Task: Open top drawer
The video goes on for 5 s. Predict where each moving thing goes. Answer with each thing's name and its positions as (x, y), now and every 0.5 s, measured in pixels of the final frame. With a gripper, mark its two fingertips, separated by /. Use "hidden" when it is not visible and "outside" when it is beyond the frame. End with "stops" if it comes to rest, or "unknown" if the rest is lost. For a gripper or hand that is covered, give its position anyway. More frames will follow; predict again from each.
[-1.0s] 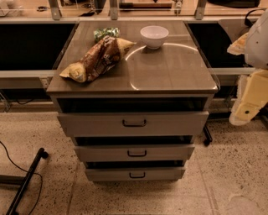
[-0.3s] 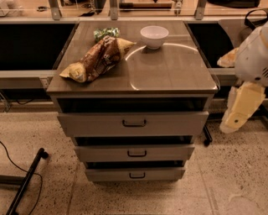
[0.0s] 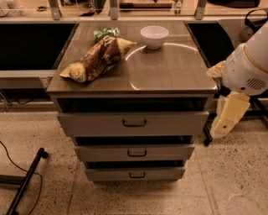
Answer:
grey top drawer with black handle: (133, 117) (133, 117) (133, 117) (133, 117) (133, 117) (133, 117) (133, 117) (133, 117) (133, 117) (133, 122) (134, 131)
robot gripper with yellow fingers: (207, 73)/(215, 135) (205, 80)/(212, 140) (194, 99)/(204, 152) (190, 110)/(198, 160) (187, 114)/(193, 163) (181, 111)/(189, 158) (175, 107)/(183, 154) (170, 106)/(177, 150) (166, 108)/(171, 144) (168, 119)/(170, 139) (173, 137)/(175, 147)

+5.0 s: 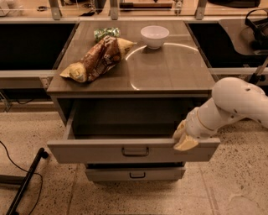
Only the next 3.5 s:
grey top drawer with black handle: (134, 131) (134, 134) (134, 136) (134, 140) (134, 147) stops
robot gripper with yellow fingers: (173, 137)/(175, 147) (176, 143)/(177, 155) (176, 147)/(177, 159) (177, 154)/(178, 166) (178, 168)/(180, 180) (178, 168)/(180, 181) (178, 168)/(180, 181) (183, 149)/(195, 196)

